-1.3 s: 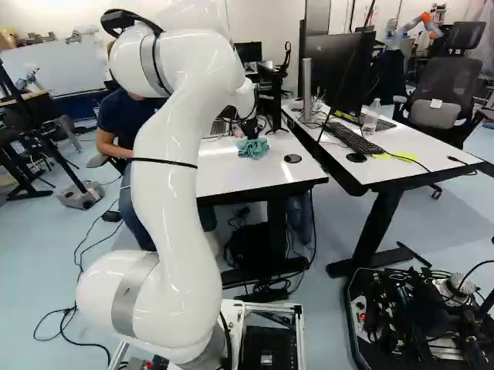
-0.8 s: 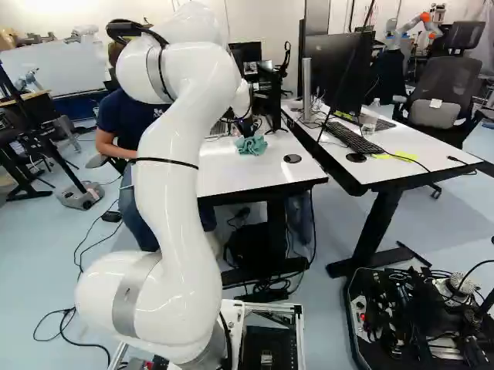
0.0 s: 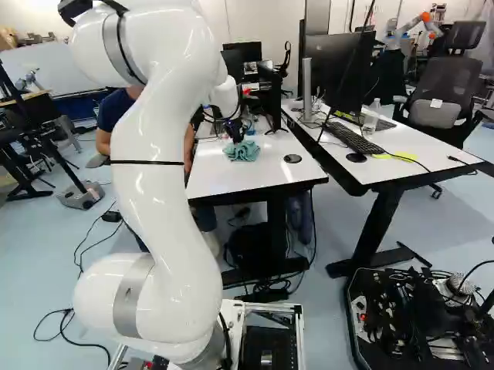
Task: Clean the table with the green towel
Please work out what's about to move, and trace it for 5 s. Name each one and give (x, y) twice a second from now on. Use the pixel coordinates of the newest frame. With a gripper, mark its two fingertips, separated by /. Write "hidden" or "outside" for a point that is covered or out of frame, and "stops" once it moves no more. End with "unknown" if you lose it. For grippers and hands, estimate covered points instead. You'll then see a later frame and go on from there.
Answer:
green towel: (242, 151) (238, 153) (235, 158) (234, 163) (233, 165) (228, 163) (220, 166) (218, 168) stops
robot's right gripper: (241, 146)/(242, 146) (235, 144)/(236, 145) (232, 149)/(233, 149) (230, 154)/(231, 154) (229, 155)/(230, 156) (226, 151)/(227, 152) (218, 153)/(219, 153) (214, 154)/(217, 154) (201, 150)/(228, 154) (197, 142)/(229, 147) (195, 142)/(227, 147)

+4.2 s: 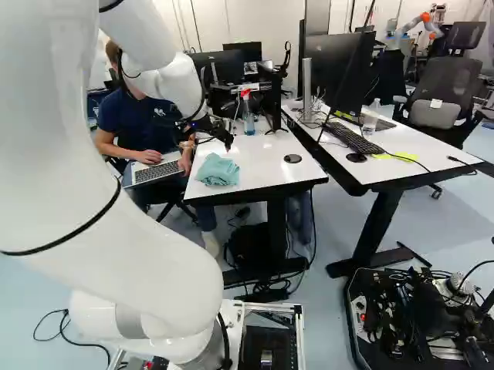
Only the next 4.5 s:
robot's right gripper: (198, 147)/(230, 152) (196, 141)/(229, 146) (195, 142)/(227, 147) (197, 143)/(229, 148) (201, 146)/(233, 150) (207, 151)/(238, 154) (212, 156)/(244, 158) (215, 162)/(247, 163) (215, 166)/(248, 166) (214, 168)/(247, 169)

